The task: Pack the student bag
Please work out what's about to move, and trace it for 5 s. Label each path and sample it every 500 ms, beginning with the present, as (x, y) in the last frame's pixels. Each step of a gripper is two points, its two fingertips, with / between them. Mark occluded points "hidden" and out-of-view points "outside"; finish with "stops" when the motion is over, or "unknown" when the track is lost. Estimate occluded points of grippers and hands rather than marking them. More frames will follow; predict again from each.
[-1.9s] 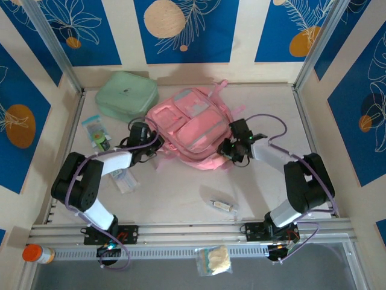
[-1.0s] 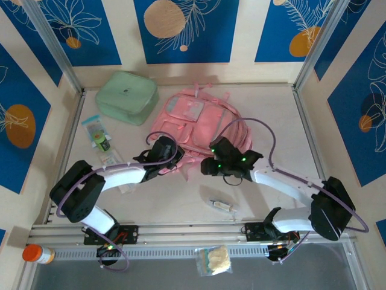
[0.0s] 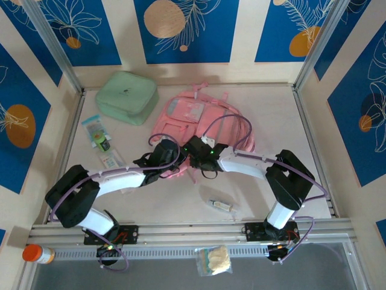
pink backpack: (201, 130) (201, 130) (201, 130) (201, 130) (200, 130) (205, 131) (214, 131) (216, 131) (216, 131) (213, 131) (206, 133)
robot's left gripper: (186, 152)/(186, 152) (185, 152)/(185, 152) (185, 152)/(185, 152) (184, 152)/(184, 151) (178, 150)/(178, 150) (176, 141)/(176, 141) (175, 133)/(180, 129) (190, 160)/(199, 152) (202, 161)/(208, 155) (199, 154)/(199, 154) (177, 146)/(178, 146)
robot's right gripper: (197, 159)/(204, 161) (205, 161)/(210, 161) (204, 162)/(210, 161) (209, 159)/(210, 159) (220, 164)/(220, 164) (228, 168)/(228, 168) (220, 171)/(221, 171) stops

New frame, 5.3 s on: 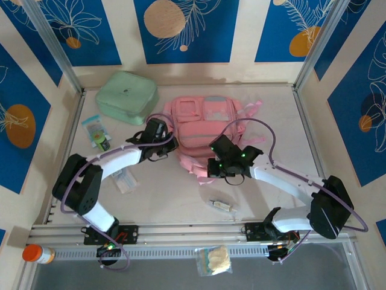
robot's left gripper: (176, 143)/(176, 143) (163, 146)/(172, 141) (179, 166)/(189, 158) (182, 164)/(188, 159) (179, 157)/(180, 156) (164, 151)/(164, 150) (156, 153)/(164, 147) (181, 170)/(192, 162) (184, 176)/(194, 164) (188, 175)/(191, 171) (183, 171)/(183, 171)
robot's right gripper: (211, 172)/(211, 172) (197, 171)/(197, 171) (196, 172)/(196, 172) (197, 173)/(197, 173) (203, 172)/(203, 172) (213, 173)/(213, 173) (206, 175)/(206, 175) (205, 176)/(205, 176) stops

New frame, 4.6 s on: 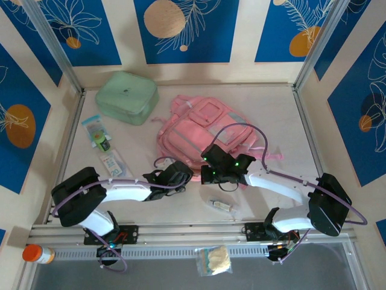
pink backpack: (205, 136) (203, 138) (201, 140) (200, 141) (198, 141) (197, 141) (196, 141) (196, 141) (195, 140) (199, 138) (201, 138)
robot's left gripper: (188, 173)/(190, 171) (179, 171)/(179, 171) (170, 170)/(170, 170) (162, 172)/(168, 167) (180, 163)/(188, 160) (192, 168)/(199, 167) (190, 177)/(196, 176) (187, 179)/(193, 178) (183, 181)/(187, 181) (179, 170)/(183, 169) (179, 160)/(188, 159)
robot's right gripper: (205, 176)/(205, 176) (209, 178)/(209, 178) (225, 177)/(226, 177) (221, 179)/(227, 179) (225, 165)/(235, 170) (223, 154)/(230, 159) (220, 153)/(229, 161) (219, 156)/(229, 164) (223, 154)/(223, 155) (223, 151)/(224, 151) (228, 151)/(228, 151)

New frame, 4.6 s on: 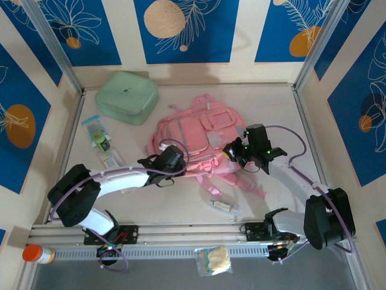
robot's left gripper: (177, 167)/(182, 166) (189, 161)/(199, 162) (217, 165)/(226, 167) (216, 160)/(223, 161) (215, 159)/(218, 159) (212, 159)/(217, 160) (212, 157)/(215, 157) (210, 156)/(210, 156) (201, 160)/(204, 160) (203, 161)/(205, 161) (192, 161)/(192, 161)
robot's right gripper: (223, 151)/(224, 151) (228, 151)/(228, 151) (228, 151)/(228, 152) (228, 152)/(228, 152) (228, 151)/(228, 151) (228, 151)/(228, 151) (228, 151)/(228, 151) (228, 150)/(228, 150) (228, 151)/(228, 151) (229, 152)/(229, 152) (231, 146)/(231, 147)

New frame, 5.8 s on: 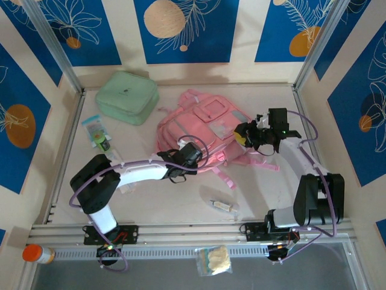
pink backpack: (203, 132) (203, 132) (202, 132) (200, 133) (197, 134) (195, 134) (199, 133) (201, 133) (201, 133) (202, 134) (204, 135)
robot's left gripper: (188, 164)/(191, 164) (190, 164)/(190, 164) (188, 158)/(188, 158) (201, 160)/(201, 160) (202, 161)/(202, 161) (200, 160)/(201, 160) (184, 159)/(184, 159) (190, 159)/(190, 159) (191, 158)/(191, 158) (191, 157)/(191, 157) (183, 148)/(183, 148)
robot's right gripper: (233, 132)/(236, 137) (217, 149)/(222, 155) (219, 150)/(221, 153) (229, 131)/(230, 133) (209, 147)/(215, 155) (209, 150)/(209, 150) (228, 138)/(228, 138) (214, 140)/(220, 148) (199, 148)/(202, 151) (209, 142)/(209, 142) (220, 137)/(221, 138)

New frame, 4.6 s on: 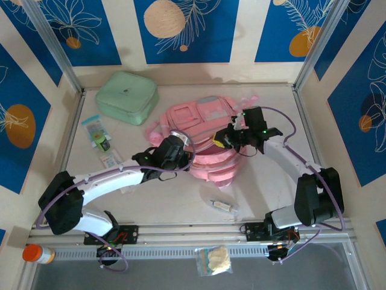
clear plastic pack of pens: (118, 171) (118, 171) (118, 171) (118, 171) (118, 171) (118, 171) (121, 173) (137, 177) (152, 182) (156, 186) (158, 187)
robot's left gripper: (191, 157)/(191, 157) (181, 145)/(181, 145) (175, 131)/(176, 131) (171, 132)/(177, 133) (144, 155)/(157, 154) (108, 179)/(128, 169) (110, 175)/(129, 166) (118, 174)/(133, 169) (143, 182)/(160, 180) (144, 183)/(163, 179) (142, 191)/(149, 188)
robot's right gripper: (214, 140)/(214, 140) (220, 137)/(221, 138) (215, 135)/(215, 136) (216, 135)/(222, 140) (204, 169)/(216, 172) (180, 182)/(193, 181) (179, 178)/(192, 177) (182, 176)/(195, 176) (187, 175)/(199, 176) (186, 179)/(199, 180) (168, 185)/(177, 185)

